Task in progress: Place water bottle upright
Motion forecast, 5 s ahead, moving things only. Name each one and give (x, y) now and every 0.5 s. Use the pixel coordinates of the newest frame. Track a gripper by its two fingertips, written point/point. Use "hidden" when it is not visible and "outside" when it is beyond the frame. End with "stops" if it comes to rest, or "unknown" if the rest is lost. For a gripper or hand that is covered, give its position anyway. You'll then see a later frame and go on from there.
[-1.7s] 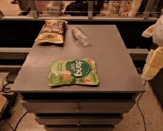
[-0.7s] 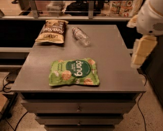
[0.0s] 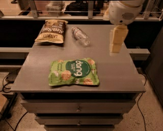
robot gripper: (113, 54)/(104, 18) (104, 50)/(97, 17) (96, 48)/(93, 17) (88, 46)/(91, 18) (79, 43)/(89, 18) (77, 41)/(88, 18) (75, 39)/(87, 18) (72, 37)/(85, 19) (69, 37)/(83, 19) (65, 38)/(80, 21) (64, 39)/(79, 23)

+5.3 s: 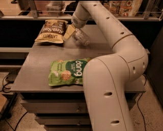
clear plastic water bottle: (81, 37) (81, 37) (80, 37) (79, 33) (80, 27) (86, 21) (93, 17) (99, 20) (101, 20) (105, 18) (108, 18)
robot gripper: (64, 40)/(78, 24) (67, 41)/(79, 27) (71, 41)/(77, 31) (72, 37)/(77, 28) (74, 31)/(79, 23) (78, 24)/(84, 16) (85, 20)/(91, 12) (91, 23)/(98, 14) (92, 23)/(100, 15) (96, 19)/(105, 12) (99, 19)/(108, 12)

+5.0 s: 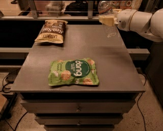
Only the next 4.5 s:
clear plastic water bottle: (108, 18) (110, 20) (113, 23) (113, 26) (114, 28) (114, 30) (116, 32) (117, 32) (117, 32) (118, 32)
robot gripper: (99, 19)/(108, 12) (102, 21)/(112, 15) (105, 23)/(116, 18) (106, 25)/(117, 21) (106, 28)/(118, 23) (107, 30)/(118, 26) (108, 31)/(119, 27) (109, 32)/(121, 28) (107, 36)/(125, 27) (105, 40)/(128, 26)

